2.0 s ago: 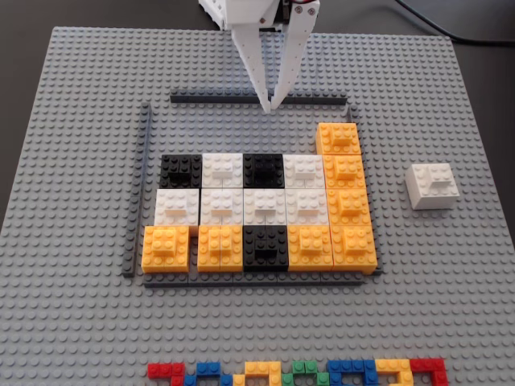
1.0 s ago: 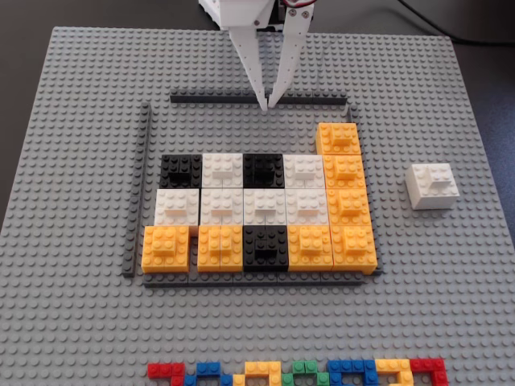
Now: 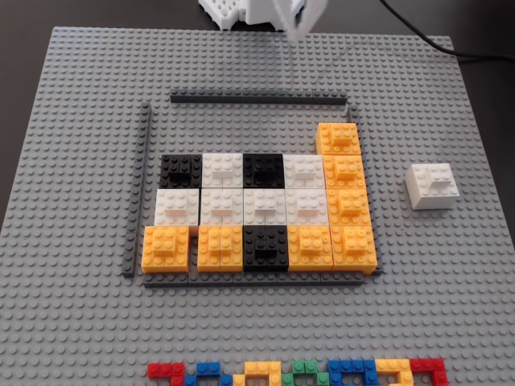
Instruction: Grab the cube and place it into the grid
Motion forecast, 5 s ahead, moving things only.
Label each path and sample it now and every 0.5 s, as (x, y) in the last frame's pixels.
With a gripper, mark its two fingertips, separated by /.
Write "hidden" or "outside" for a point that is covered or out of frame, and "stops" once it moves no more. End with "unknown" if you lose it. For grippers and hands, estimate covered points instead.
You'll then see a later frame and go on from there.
white brick cube: (432, 186) (432, 186) (432, 186) (432, 186) (432, 186) (432, 186) (434, 188) (435, 178) (435, 161) (386, 138) (337, 114)
white gripper: (294, 42)/(299, 39) (364, 47)/(370, 43) (407, 105)/(421, 102) (432, 142)/(471, 140) (422, 166)/(479, 165) (422, 173)/(475, 172) (428, 178)/(462, 177) (429, 168)/(457, 168) (426, 150)/(456, 150) (376, 126)/(405, 127) (325, 102)/(354, 103)

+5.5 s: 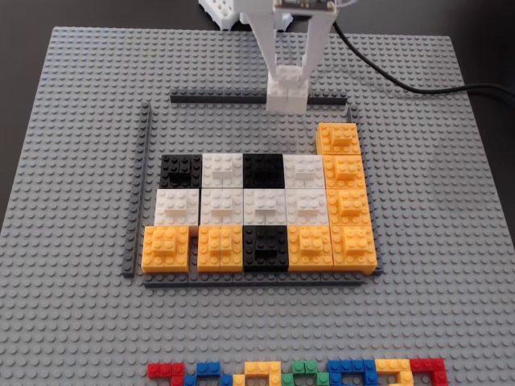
white brick cube: (287, 91) (289, 113) (295, 127) (301, 134) (302, 141) stops
white gripper: (274, 78)/(303, 80) (275, 101)/(305, 102) (282, 116)/(310, 117) (288, 123)/(316, 124) (288, 134)/(317, 133) (287, 136)/(317, 135) (286, 136)/(319, 135) (284, 137)/(321, 136) (281, 128)/(320, 128) (280, 84)/(314, 80) (264, 74)/(280, 69)

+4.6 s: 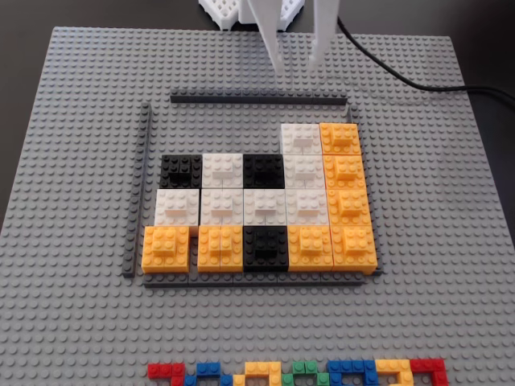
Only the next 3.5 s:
white gripper: (279, 73)/(312, 68) (260, 74)/(272, 69) (249, 82)/(256, 78) (250, 92)/(256, 89) (253, 103)/(260, 100) (257, 113)/(263, 111) stops

